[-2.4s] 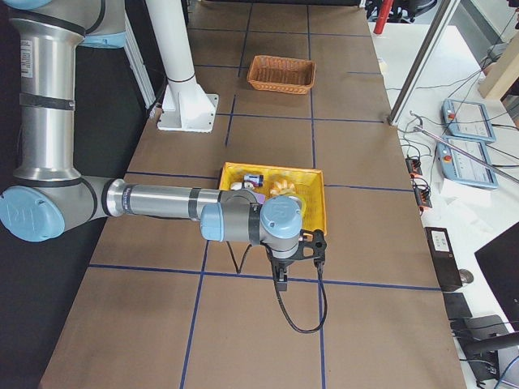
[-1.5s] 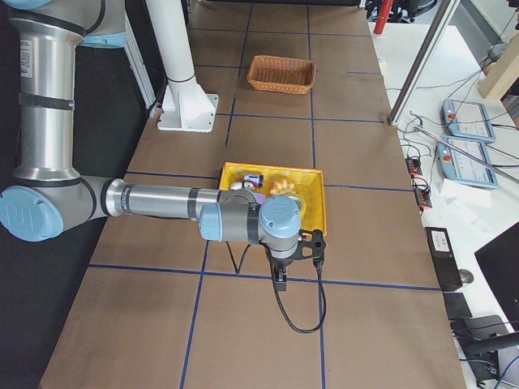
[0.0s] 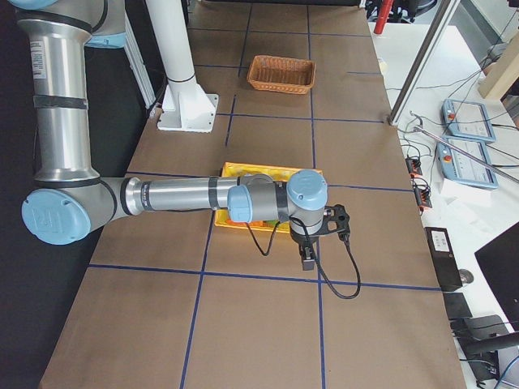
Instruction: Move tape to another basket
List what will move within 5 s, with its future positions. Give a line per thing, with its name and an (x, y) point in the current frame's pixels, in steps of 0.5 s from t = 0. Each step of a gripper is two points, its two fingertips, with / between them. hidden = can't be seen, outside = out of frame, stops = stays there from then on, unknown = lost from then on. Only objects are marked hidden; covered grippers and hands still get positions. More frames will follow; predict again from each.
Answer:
yellow tape roll: hidden hidden hidden (293, 207) (293, 207) (293, 207) (293, 207) (293, 207) (293, 207) (294, 201) (297, 192)
robot's right gripper: (301, 236)/(305, 265) (304, 226)/(309, 254) (305, 204)/(308, 229) (301, 200)/(303, 222) (301, 206)/(304, 227) (301, 205)/(304, 226) (297, 205)/(300, 226) (293, 206)/(296, 226) (292, 206)/(295, 226) (294, 214)/(295, 219) (295, 207)/(296, 212)

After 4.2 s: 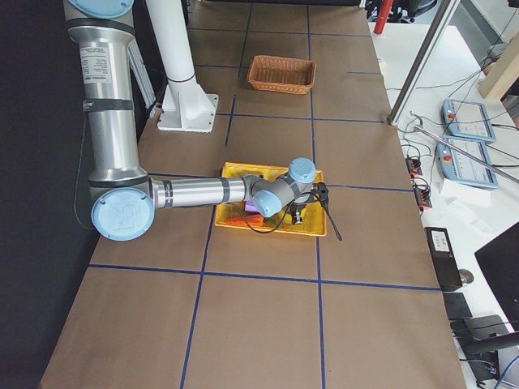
yellow tape roll: (293, 207) (295, 198) (298, 189) (291, 161) (282, 128) (272, 95) (263, 75) (257, 65) (251, 58) (246, 51) (243, 49)
robot's left gripper: outside/(294, 0) outside/(294, 1) outside (301, 3)/(299, 8) (297, 25)/(297, 28) (291, 35)/(294, 34) (286, 38)/(290, 31) (271, 41)/(278, 27) (258, 39)/(265, 21) (249, 41)/(257, 23) (245, 45)/(254, 27)
robot's right gripper: (292, 210)/(295, 224) (296, 214)/(296, 219) (296, 197)/(297, 202) (309, 158)/(310, 162) (294, 124)/(293, 128) (272, 101)/(271, 105) (263, 86)/(262, 90) (257, 70)/(256, 74) (250, 57)/(250, 62) (245, 57)/(245, 61) (243, 59)/(242, 63)

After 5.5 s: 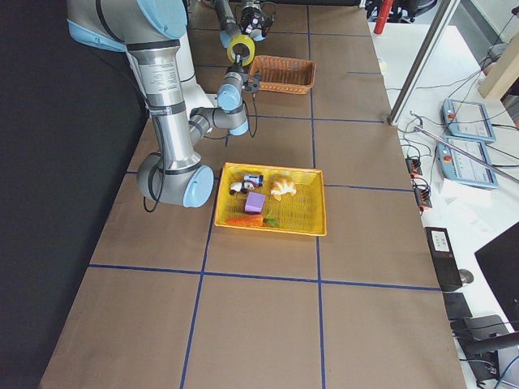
yellow tape roll: (241, 49) (242, 48) (244, 47) (245, 45) (245, 41) (252, 39) (266, 40) (278, 47) (280, 54) (281, 61) (282, 68)
robot's left gripper: (244, 48)/(253, 29) (245, 48)/(253, 31) (245, 48)/(252, 35) (247, 44)/(249, 40) (247, 41)/(249, 37) (255, 33)/(256, 29) (271, 38)/(273, 35) (284, 48)/(285, 46) (289, 56)/(290, 55) (291, 62)/(291, 63) (281, 76)/(281, 77)
robot's right gripper: (241, 59)/(240, 63) (240, 58)/(240, 62) (241, 55)/(240, 62) (242, 49)/(239, 69) (242, 50)/(240, 69) (243, 51)/(240, 71) (254, 53)/(252, 73) (275, 68)/(275, 89) (295, 92)/(296, 111) (308, 120)/(312, 136) (321, 148)/(328, 167)

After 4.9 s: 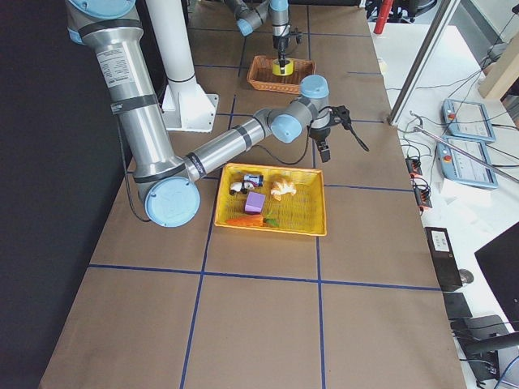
robot's left gripper: (283, 74)/(283, 75) (278, 80)/(278, 82) (280, 79)/(279, 81) (282, 70)/(281, 77) (285, 47)/(283, 55) (295, 21)/(291, 29) (295, 9)/(292, 16) (290, 6)/(288, 13) outside/(287, 5) outside/(285, 1) outside/(285, 0)
robot's right gripper: (319, 144)/(325, 162) (324, 162)/(331, 183) (322, 167)/(330, 189) (320, 172)/(329, 194) (318, 184)/(327, 206) (313, 214)/(324, 238) (288, 250)/(295, 279) (278, 258)/(282, 288) (278, 257)/(282, 288) stops

